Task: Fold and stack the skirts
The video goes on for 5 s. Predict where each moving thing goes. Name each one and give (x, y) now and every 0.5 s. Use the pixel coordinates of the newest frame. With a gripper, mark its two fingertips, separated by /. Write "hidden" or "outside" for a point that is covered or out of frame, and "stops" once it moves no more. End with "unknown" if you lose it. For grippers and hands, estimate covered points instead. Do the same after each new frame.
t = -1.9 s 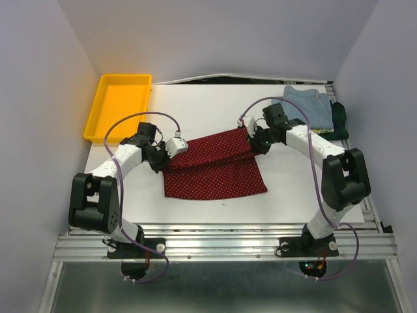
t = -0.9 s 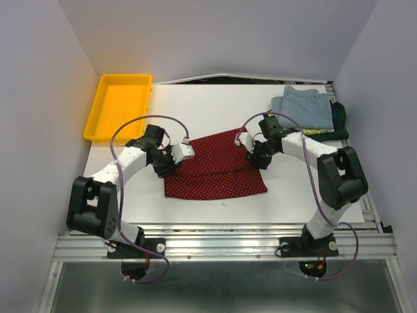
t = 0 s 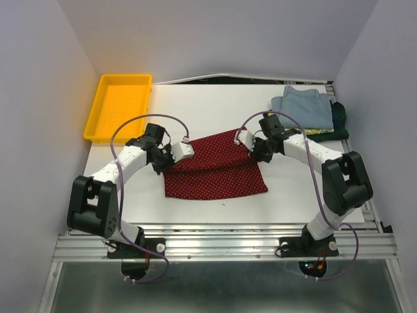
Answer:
red polka-dot skirt: (214, 168) (216, 171) (217, 176) (218, 177) (218, 179) (217, 179) (210, 175) (205, 159) (203, 153) (212, 150) (215, 149)
robot's left gripper: (168, 169)/(168, 169) (167, 179)/(167, 179) (171, 198)/(171, 198) (170, 183)/(170, 183) (167, 198)/(168, 204) (173, 177)/(175, 187) (175, 162)/(180, 168) (166, 160)/(172, 165) (174, 168)/(178, 174) (199, 177)/(200, 179) (201, 158)/(208, 172)
robot's right gripper: (257, 158)/(257, 158) (266, 164)/(266, 164) (266, 180)/(266, 180) (266, 173)/(266, 173) (264, 195)/(264, 193) (262, 191)/(263, 181) (255, 186)/(255, 186) (242, 138)/(242, 136) (238, 124)/(243, 118) (240, 165)/(247, 164) (236, 178)/(245, 183)

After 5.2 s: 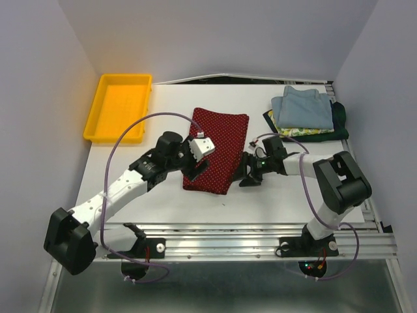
red polka-dot skirt: (215, 149) (215, 149) (216, 149) (216, 149) (216, 149) (215, 147) (215, 143) (216, 141) (215, 142) (214, 151) (213, 162)
robot's left gripper: (197, 155)/(206, 170) (191, 165)/(198, 181) (189, 175)/(193, 194) (192, 175)/(194, 194) (194, 172)/(197, 191) (194, 172)/(196, 192) (197, 173)/(198, 192) (200, 173)/(202, 188) (199, 176)/(200, 181) (197, 190)/(197, 192) (200, 197)/(200, 199)
robot's right gripper: (230, 180)/(238, 185) (220, 183)/(227, 189) (223, 189)/(223, 189) (218, 183)/(227, 190) (212, 188)/(221, 193) (218, 191)/(218, 191) (217, 177)/(217, 177) (216, 173)/(216, 173) (218, 171)/(220, 175) (229, 138)/(237, 144) (223, 124)/(232, 122)

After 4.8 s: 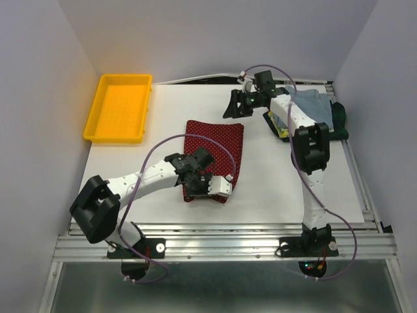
red polka-dot skirt: (213, 160) (213, 167) (211, 173) stops
robot's left gripper: (200, 194)/(200, 197) (200, 200)/(200, 203) (207, 188)/(207, 190) (202, 169)/(202, 172) (203, 157)/(203, 160) (203, 153)/(203, 156) (202, 145)/(201, 162) (195, 146)/(199, 158) (193, 152)/(199, 163) (195, 155)/(197, 158) (195, 154)/(196, 156)
robot's right gripper: (223, 117)/(232, 117) (218, 134)/(226, 129) (213, 150)/(215, 148) (212, 162)/(213, 160) (211, 162)/(212, 160) (211, 150)/(213, 147) (213, 141)/(216, 139) (214, 147)/(217, 145) stops

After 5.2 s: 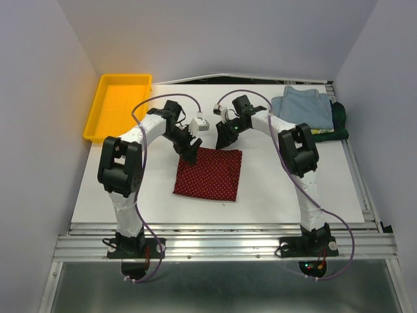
red polka-dot skirt: (208, 174) (208, 174) (208, 173) (207, 170) (207, 164) (207, 166) (207, 165) (208, 160) stops
robot's left gripper: (191, 154)/(197, 163) (192, 163)/(194, 165) (195, 162)/(195, 162) (198, 151)/(198, 151) (200, 141)/(200, 141) (200, 145)/(200, 145) (201, 145)/(201, 145) (202, 136)/(202, 136) (203, 141)/(203, 141) (192, 124)/(205, 131) (178, 112)/(190, 120)
robot's right gripper: (216, 149)/(218, 147) (216, 149)/(218, 147) (215, 152)/(216, 150) (215, 155)/(216, 154) (215, 155)/(216, 154) (216, 154)/(218, 152) (225, 144)/(225, 144) (221, 149)/(221, 149) (223, 143)/(225, 142) (237, 125)/(242, 123) (215, 165)/(218, 167)

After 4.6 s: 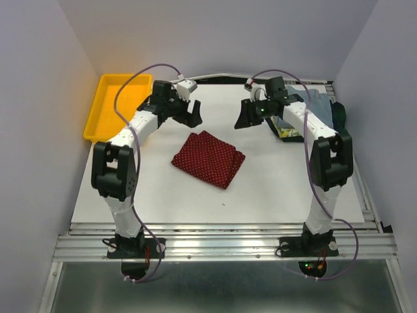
red polka-dot skirt: (208, 160) (208, 160) (208, 157) (208, 153) (210, 152) (209, 153) (209, 153) (210, 151) (209, 144) stops
robot's left gripper: (187, 113)/(201, 121) (183, 129)/(193, 134) (189, 163)/(193, 163) (186, 155)/(191, 156) (205, 132)/(210, 132) (198, 133)/(205, 133) (210, 146)/(215, 161) (213, 169)/(214, 182) (219, 166)/(219, 166) (223, 158)/(223, 158) (227, 156)/(227, 156)
robot's right gripper: (234, 128)/(239, 127) (215, 168)/(218, 170) (220, 175)/(222, 176) (228, 155)/(232, 154) (221, 154)/(224, 155) (222, 157)/(225, 158) (243, 149)/(253, 153) (246, 162)/(255, 171) (240, 158)/(250, 168) (231, 149)/(239, 160) (226, 136)/(233, 147)

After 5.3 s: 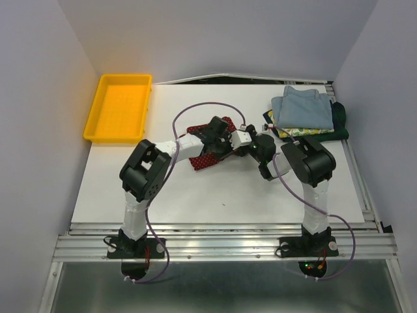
red polka-dot skirt: (211, 143) (213, 144) (224, 142) (234, 134) (254, 120) (269, 107) (281, 100) (292, 102) (302, 104) (307, 104) (308, 104)
robot's left gripper: (229, 156)/(229, 156) (224, 152)/(226, 158) (193, 140)/(199, 143) (199, 152)/(204, 152) (201, 151)/(206, 152) (201, 151)/(206, 152) (202, 150)/(207, 151) (202, 149)/(208, 150) (202, 149)/(207, 150) (198, 145)/(205, 147) (160, 109)/(178, 117)
robot's right gripper: (227, 132)/(232, 141) (233, 141)/(233, 141) (244, 136)/(245, 136) (253, 121)/(253, 121) (274, 109)/(275, 109) (282, 93)/(282, 93) (302, 88)/(303, 88) (323, 94)/(323, 94) (328, 108)/(329, 108) (329, 103)/(345, 111) (327, 94)/(348, 97)

